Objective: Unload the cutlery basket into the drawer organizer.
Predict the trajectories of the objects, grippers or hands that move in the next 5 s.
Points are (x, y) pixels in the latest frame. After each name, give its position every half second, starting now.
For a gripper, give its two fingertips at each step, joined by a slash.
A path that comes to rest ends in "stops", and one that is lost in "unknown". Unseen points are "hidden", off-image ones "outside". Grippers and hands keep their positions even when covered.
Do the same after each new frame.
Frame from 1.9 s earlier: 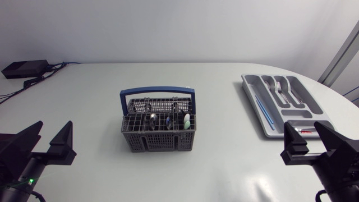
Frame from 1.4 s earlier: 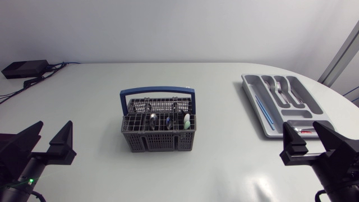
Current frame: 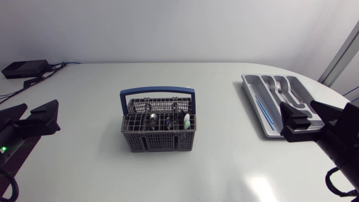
robot's left gripper: (29, 109)/(64, 105) (45, 109)/(79, 113) (63, 110)/(94, 118) (70, 109)/(100, 119) (78, 109)/(105, 121) (87, 112)/(111, 126) (89, 115)/(112, 130) (91, 115)/(113, 129) (93, 115)/(114, 129) (98, 117)/(118, 132) (102, 119)/(121, 134)
robot's right gripper: (278, 104)/(310, 104) (256, 101)/(287, 100) (229, 101)/(258, 100) (193, 106)/(222, 102) (162, 111)/(190, 108) (149, 127)/(175, 120) (145, 128)/(169, 121) (143, 128)/(162, 122) (142, 128)/(156, 123) (144, 127)/(154, 123) (149, 127)/(154, 125)

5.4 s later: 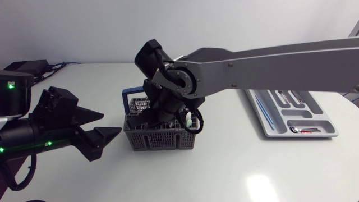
small metal spoon: (155, 125) (155, 124) (162, 111) (175, 100) (215, 98) (268, 110) (300, 115) (311, 121) (312, 127) (309, 130) (309, 130)
robot's left gripper: (104, 119)/(123, 135) (107, 123)/(125, 139) (107, 123)/(125, 140) (107, 125)/(126, 139) (112, 128)/(131, 140) (111, 130)/(136, 136) (114, 125)/(140, 127) (123, 132)/(151, 130) (128, 130)/(156, 128) (134, 126)/(162, 121) (136, 131)/(165, 125)
robot's right gripper: (152, 125)/(153, 125) (150, 123)/(150, 123) (151, 109)/(151, 109) (171, 90)/(171, 90) (216, 88)/(216, 88) (273, 101)/(273, 101) (301, 109)/(301, 109) (311, 116)/(311, 116) (307, 127)/(317, 124) (297, 123)/(318, 117) (270, 123)/(293, 115)

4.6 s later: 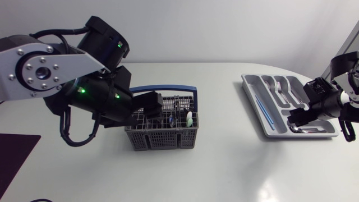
small metal spoon: (158, 122) (158, 122) (158, 122) (158, 122) (158, 122) (158, 122) (158, 120) (158, 115) (159, 111) (160, 107) (172, 100)
robot's left gripper: (136, 127)/(164, 122) (136, 130)/(164, 124) (140, 129)/(164, 122) (148, 125)/(161, 120) (156, 122)/(161, 121) (161, 120)/(161, 119) (161, 119)/(161, 119) (159, 113)/(160, 112) (159, 104)/(159, 104) (161, 99)/(161, 99) (168, 88)/(168, 88)
robot's right gripper: (293, 120)/(314, 114) (266, 124)/(288, 116) (250, 127)/(273, 119) (241, 131)/(263, 124) (237, 133)/(259, 126) (236, 134)/(259, 126) (235, 135)/(257, 127) (233, 135)/(255, 127) (231, 136)/(253, 127) (226, 125)/(248, 117) (208, 119)/(230, 109)

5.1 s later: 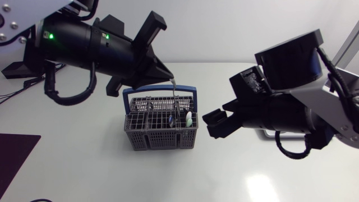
small metal spoon: (175, 98) (182, 104) (184, 105) (185, 104) (196, 110) (229, 117) (267, 125) (289, 126) (299, 122) (309, 119) (309, 120)
robot's left gripper: (172, 83)/(173, 83) (181, 89)/(181, 89) (183, 90)/(183, 90) (182, 90)/(184, 89) (174, 83)/(196, 57) (160, 70)/(186, 37) (158, 91)/(189, 72) (161, 104)/(194, 97) (165, 110)/(198, 109) (173, 116)/(206, 121) (175, 120)/(207, 127)
robot's right gripper: (202, 120)/(224, 109) (184, 111)/(202, 101) (178, 107)/(188, 101) (180, 103)/(180, 103) (188, 111)/(188, 111) (234, 113)/(234, 113) (267, 125)/(267, 125) (287, 128)/(287, 128) (302, 122)/(302, 122) (305, 125)/(305, 125) (307, 125)/(308, 124)

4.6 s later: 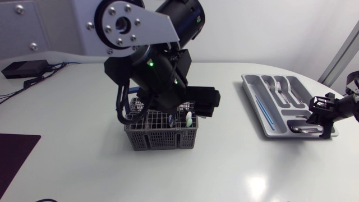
small metal spoon: (311, 118) (309, 120) (307, 123) (305, 124) (306, 124) (306, 123) hidden hidden hidden (306, 123) (306, 123)
robot's left gripper: (174, 117)/(206, 122) (175, 121)/(206, 128) (177, 123)/(208, 130) (177, 124)/(209, 132) (182, 127)/(207, 134) (184, 124)/(203, 131) (185, 123)/(198, 129) (187, 124)/(196, 129) (186, 121)/(192, 125) (185, 125)/(190, 128) (188, 126)/(189, 127)
robot's right gripper: (306, 124)/(306, 124) (307, 125)/(308, 124) (307, 124)/(307, 123) (307, 126)/(311, 115) (290, 123)/(299, 108) (266, 141)/(275, 124) (254, 152)/(263, 132) (248, 158)/(257, 137) (245, 163)/(253, 141) (242, 166)/(250, 144) (242, 168)/(249, 145)

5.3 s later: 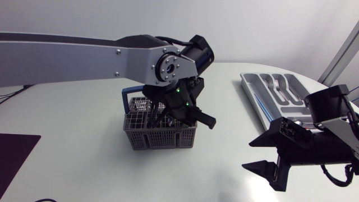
mint green spoon: hidden (185, 125) (188, 125) (191, 125) (194, 125) (207, 145) (207, 151) (207, 157) (206, 162) (208, 163) (213, 160)
robot's left gripper: (189, 127)/(190, 127) (190, 124)/(190, 125) (190, 118)/(190, 118) (191, 113)/(191, 114) (197, 123)/(198, 124) (209, 146)/(210, 147) (212, 153)/(213, 154) (212, 155)/(213, 156) (213, 159)/(215, 160) (206, 152)/(220, 163) (187, 128)/(217, 144)
robot's right gripper: (241, 169)/(249, 146) (240, 170)/(247, 147) (239, 170)/(247, 147) (238, 171)/(246, 146) (233, 170)/(241, 141) (221, 173)/(227, 142) (208, 172)/(212, 146) (205, 161)/(206, 154) (203, 163)/(203, 162) (204, 161)/(204, 161) (209, 163)/(209, 163)

